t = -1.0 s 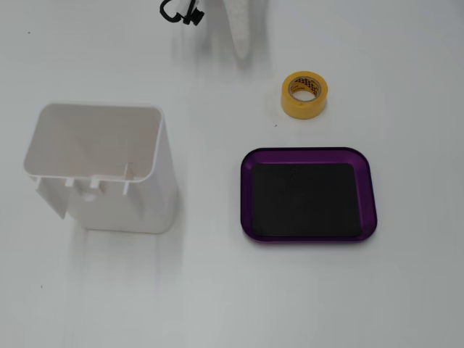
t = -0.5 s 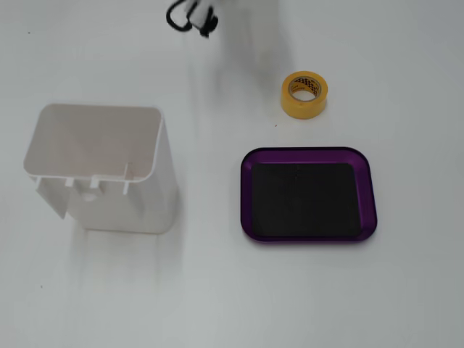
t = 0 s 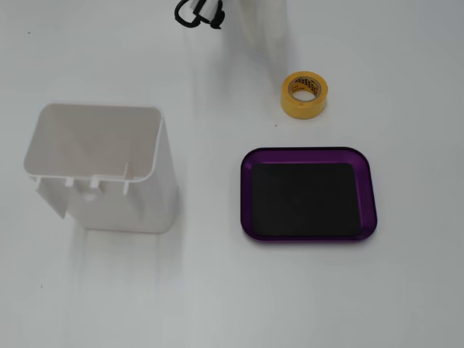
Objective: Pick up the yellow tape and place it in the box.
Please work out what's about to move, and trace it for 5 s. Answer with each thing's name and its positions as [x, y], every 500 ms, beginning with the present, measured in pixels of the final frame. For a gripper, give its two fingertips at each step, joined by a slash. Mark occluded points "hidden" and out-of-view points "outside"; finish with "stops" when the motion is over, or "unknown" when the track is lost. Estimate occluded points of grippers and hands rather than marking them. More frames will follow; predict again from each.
yellow tape roll: [304, 95] [304, 95] [303, 95] [302, 94] [292, 91] [298, 122] [303, 153] [306, 180] [304, 204] stops
white robot gripper: [279, 67]/[257, 47] [293, 78]/[268, 55] [297, 84]/[273, 62] [295, 89]/[275, 68] [287, 88]/[280, 78] [294, 119]/[287, 108] [300, 150]/[295, 138] [303, 160]/[297, 147] [301, 139]/[292, 123] outside [241, 61]/[240, 56]

